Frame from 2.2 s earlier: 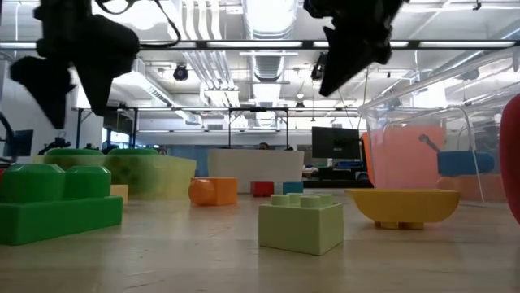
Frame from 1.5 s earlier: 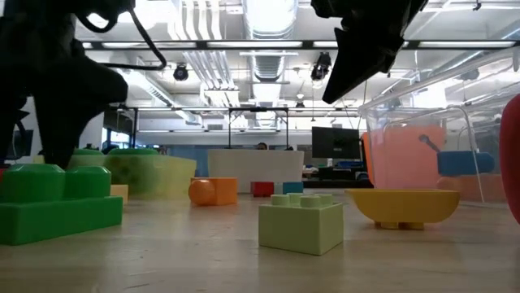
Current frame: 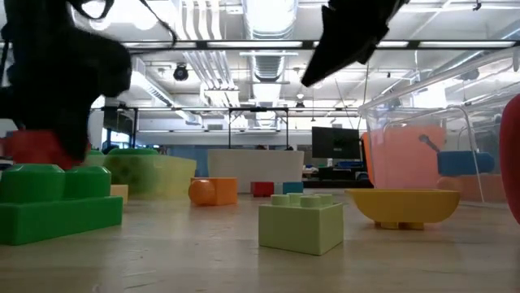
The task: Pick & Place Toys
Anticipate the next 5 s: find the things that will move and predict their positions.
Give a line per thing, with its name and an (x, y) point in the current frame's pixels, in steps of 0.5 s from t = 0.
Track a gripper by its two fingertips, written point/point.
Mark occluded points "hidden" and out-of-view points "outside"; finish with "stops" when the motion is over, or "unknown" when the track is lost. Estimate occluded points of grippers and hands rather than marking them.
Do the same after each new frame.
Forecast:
red toy brick: (42, 151) (161, 41) hidden hidden hidden hidden hidden hidden hidden (358, 14) (423, 38)
robot's left gripper: (67, 163)/(78, 158) (178, 45)/(181, 31) outside outside outside outside outside outside outside (178, 46)/(181, 13) (179, 49)/(184, 22)
robot's right gripper: (303, 83)/(303, 83) (248, 47)/(256, 54) outside/(227, 7) outside outside outside outside outside outside (369, 32)/(371, 41) (435, 47)/(430, 53)

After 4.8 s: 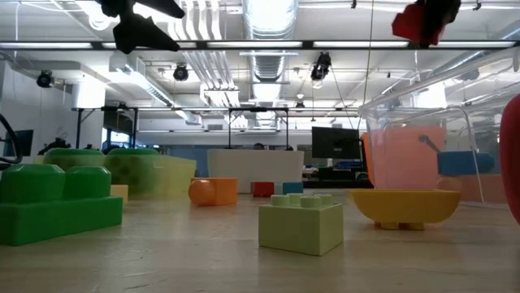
red toy brick: (417, 25) (431, 56) (433, 90) (434, 111) (435, 127) (434, 131) (436, 135) (438, 141) (440, 148) (440, 149) (432, 153)
blue toy brick: (466, 163) (466, 163) (466, 163) (466, 163) (466, 163) (467, 163) (474, 171) (486, 185) (489, 188) stops
robot's left gripper: (179, 49)/(182, 19) (179, 50)/(183, 25) (178, 52)/(182, 27) stops
robot's right gripper: (427, 40)/(425, 47) (448, 78)/(442, 82) (450, 111)/(440, 112) (446, 133)/(437, 132) (452, 148)/(443, 147) (451, 154)/(446, 153) (450, 155)/(446, 154) (454, 159)/(449, 158) (468, 178)/(461, 175) (457, 167)/(452, 166) (461, 166)/(456, 166)

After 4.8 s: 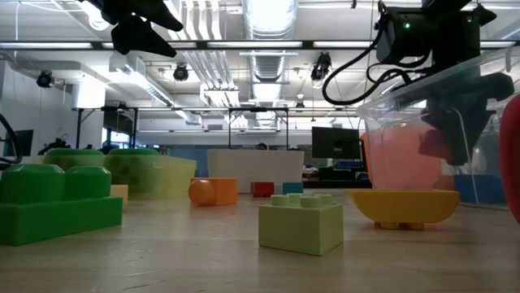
red toy brick: (439, 145) (421, 164) (403, 183) (404, 183) (405, 183) (405, 183) (405, 183) (405, 183) (405, 183) hidden hidden
yellow curved toy brick: (403, 208) (403, 208) (403, 208) (403, 208) (403, 208) (403, 208) (403, 208) (403, 208) (403, 208) (395, 208) (388, 161)
robot's left gripper: (176, 55)/(180, 31) (176, 55)/(180, 31) (175, 55)/(179, 31) (175, 56)/(180, 30) (174, 57)/(179, 32) (174, 57)/(178, 33) (163, 69)/(167, 48) (155, 75)/(160, 56) stops
robot's right gripper: (459, 166)/(454, 165) (464, 166)/(459, 166) (466, 166)/(456, 166) (470, 149)/(460, 151) (465, 80)/(452, 94) (419, 21)/(396, 52) (406, 67)/(364, 88) (435, 140)/(372, 148) (447, 211)/(392, 202) (428, 222)/(393, 214) (421, 213)/(394, 209)

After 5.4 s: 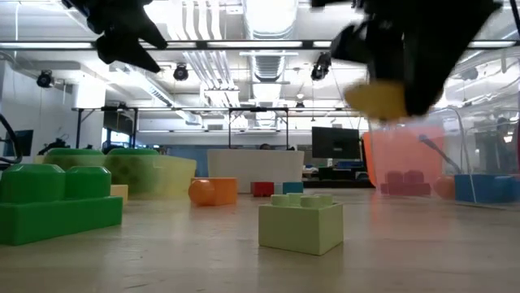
yellow curved toy brick: (385, 100) (411, 9) (432, 64) (447, 110) (451, 129) (454, 144) (457, 159) (456, 162) (455, 164) stops
robot's right gripper: (409, 112)/(390, 116) (420, 23)/(410, 31) (443, 82)/(437, 84) (452, 120)/(446, 120) (459, 139)/(452, 138) (463, 147)/(455, 148) (468, 168)/(460, 168) (469, 170)/(460, 170) (473, 170)/(460, 170) (482, 171)/(463, 172) (466, 141)/(449, 145)

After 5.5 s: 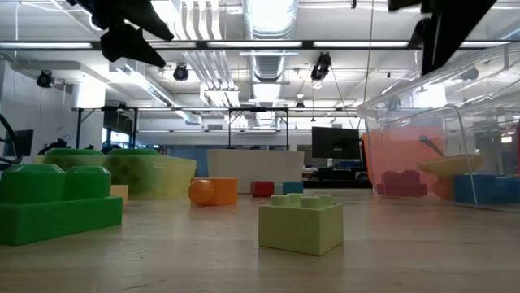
small tan block: (114, 195) (114, 195) (114, 195) (114, 195) (114, 195) (114, 195) (115, 190) (119, 173) hidden hidden hidden
robot's left gripper: (165, 65)/(171, 40) (172, 57)/(178, 31) (173, 67)/(170, 37) (124, 123)/(128, 101) (108, 161)/(82, 158) (119, 185)/(86, 188) (114, 201)/(87, 207) (128, 151)/(115, 147) outside outside outside
robot's right gripper: (439, 67)/(427, 78) (460, 14)/(432, 34) outside outside outside/(431, 1) outside outside outside outside outside outside

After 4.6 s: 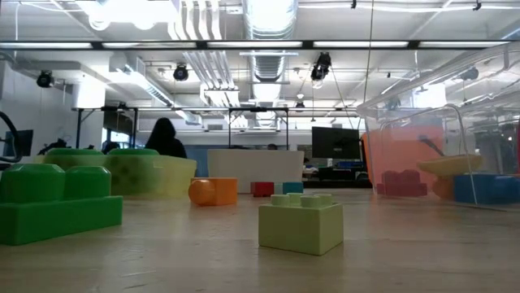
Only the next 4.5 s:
small tan block: hidden hidden hidden hidden hidden hidden hidden hidden (446, 67) (449, 107)
robot's left gripper: outside outside outside outside outside outside (194, 29)/outside (174, 67)/(175, 37) (170, 60)/(171, 33) (170, 60)/(170, 33)
robot's right gripper: outside outside outside outside outside outside outside (424, 7)/(420, 12) (448, 74)/(443, 76) (446, 114)/(439, 114)

